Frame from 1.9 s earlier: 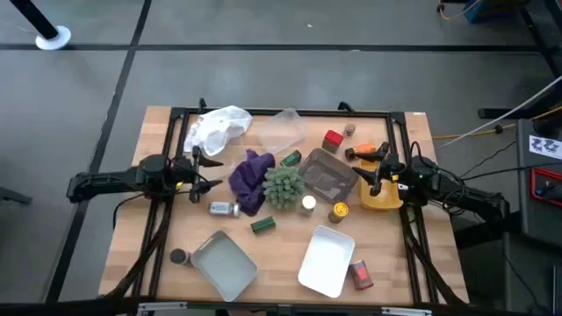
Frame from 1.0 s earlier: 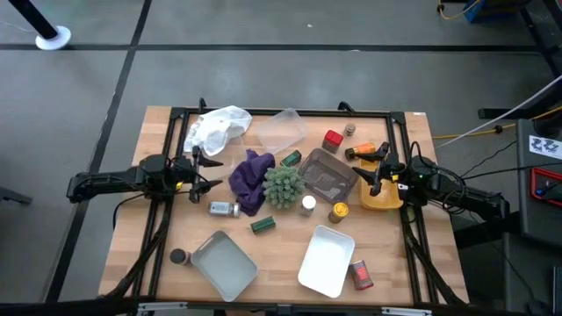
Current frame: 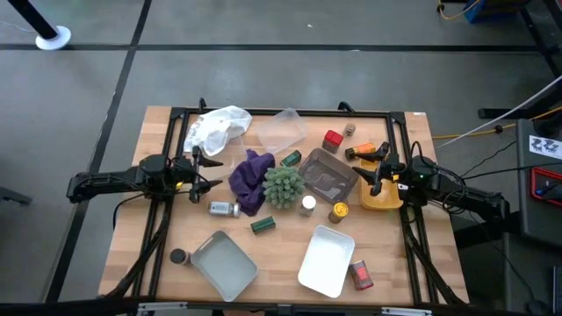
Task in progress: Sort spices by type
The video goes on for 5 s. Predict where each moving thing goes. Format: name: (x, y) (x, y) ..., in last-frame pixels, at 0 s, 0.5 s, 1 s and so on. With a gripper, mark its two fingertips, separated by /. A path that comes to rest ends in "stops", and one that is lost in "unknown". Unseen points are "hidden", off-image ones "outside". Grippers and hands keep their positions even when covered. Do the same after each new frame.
robot's right gripper: (352, 167)/(355, 155) (353, 164)/(356, 153) (361, 151)/(365, 141) (359, 130)/(368, 123) (359, 111)/(370, 105) (352, 121)/(361, 114) (349, 129)/(357, 122) (346, 134)/(353, 127) (346, 133)/(352, 128) (347, 126)/(353, 121) (334, 108)/(340, 102)

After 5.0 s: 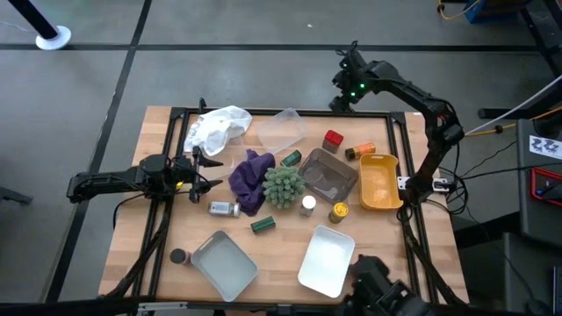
robot's right gripper: (334, 108)/(340, 102) (303, 109)/(308, 102) (293, 121)/(297, 114) (293, 126)/(298, 119) (293, 127)/(297, 120) (296, 129)/(300, 122) (297, 130)/(301, 123) (297, 130)/(301, 123) (297, 131)/(301, 123) (297, 131)/(301, 122) (297, 126)/(302, 117)

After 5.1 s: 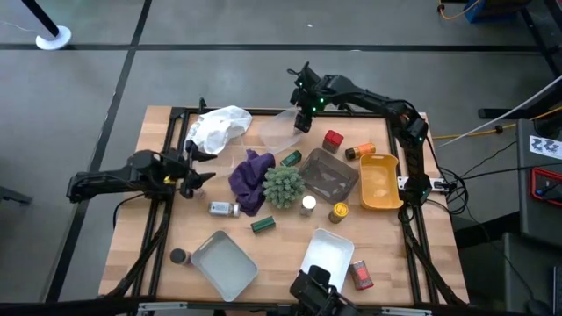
robot's left gripper: (217, 157)/(216, 173) (215, 159)/(216, 174) (193, 174)/(201, 184) (194, 181)/(205, 190) (193, 188)/(205, 194) (194, 191)/(206, 197) (197, 193)/(205, 196) (201, 196)/(208, 200) (211, 189)/(218, 193) (253, 153)/(257, 158) (273, 134)/(278, 140)
robot's right gripper: (297, 122)/(301, 113) (307, 115)/(312, 106) (319, 124)/(323, 113) (326, 130)/(329, 117) (342, 144)/(347, 131) (354, 156)/(360, 146) (351, 162)/(357, 152) stops

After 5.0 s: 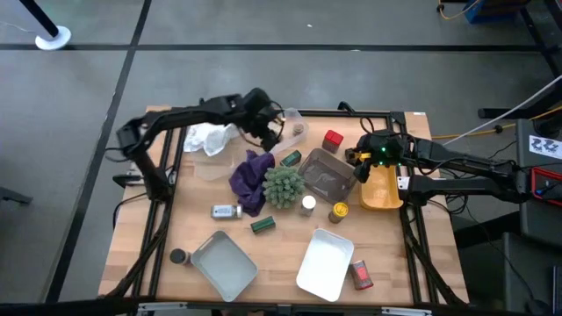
robot's left gripper: (273, 134)/(278, 140) (268, 130)/(273, 136) (267, 131)/(272, 139) (266, 132)/(272, 140) (264, 128)/(270, 136) (279, 134)/(283, 144) (302, 146)/(305, 157) (294, 146)/(299, 155) (293, 150)/(297, 160) (286, 155)/(291, 165) (287, 158)/(289, 162)

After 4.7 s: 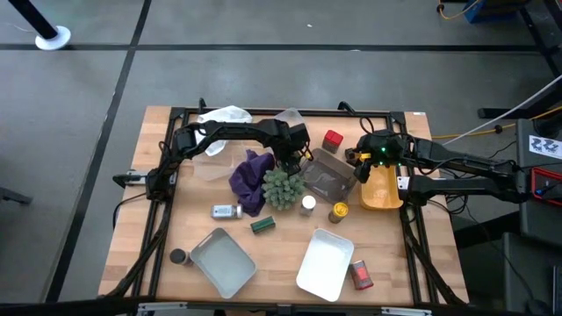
robot's left gripper: (286, 157)/(290, 164) (288, 157)/(290, 161) (293, 148)/(295, 153) (304, 137)/(306, 142) (318, 148)/(319, 154) (324, 152)/(324, 159) (329, 155)/(329, 161) (331, 156)/(331, 163) (331, 155)/(330, 164) (321, 155)/(320, 165) (292, 143)/(292, 153)
robot's right gripper: (347, 161)/(353, 151) (347, 161)/(353, 151) (347, 161)/(353, 150) (341, 154)/(345, 142) (338, 157)/(341, 144) (337, 161)/(339, 147) (337, 164)/(338, 150) (335, 165)/(336, 153) (334, 166)/(334, 159) (335, 167)/(335, 160) (340, 169)/(341, 162)

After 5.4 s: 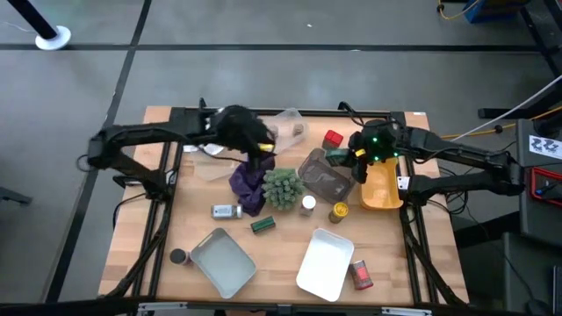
green spice tin: (336, 155) (332, 161) (329, 166) stops
robot's left gripper: (274, 143)/(275, 153) (265, 153)/(267, 162) (266, 153)/(268, 162) (266, 153)/(268, 163) (266, 154)/(268, 162) (266, 154)/(268, 162) (267, 167)/(268, 176) (252, 196)/(252, 205) (242, 217)/(242, 226) (246, 218)/(247, 229) (250, 220)/(253, 234)
robot's right gripper: (341, 164)/(343, 158) (335, 168)/(337, 163) (334, 171)/(337, 166) (333, 173)/(336, 167) (331, 175)/(335, 168) (338, 177)/(341, 170) (336, 171)/(340, 164) (340, 171)/(343, 164) stops

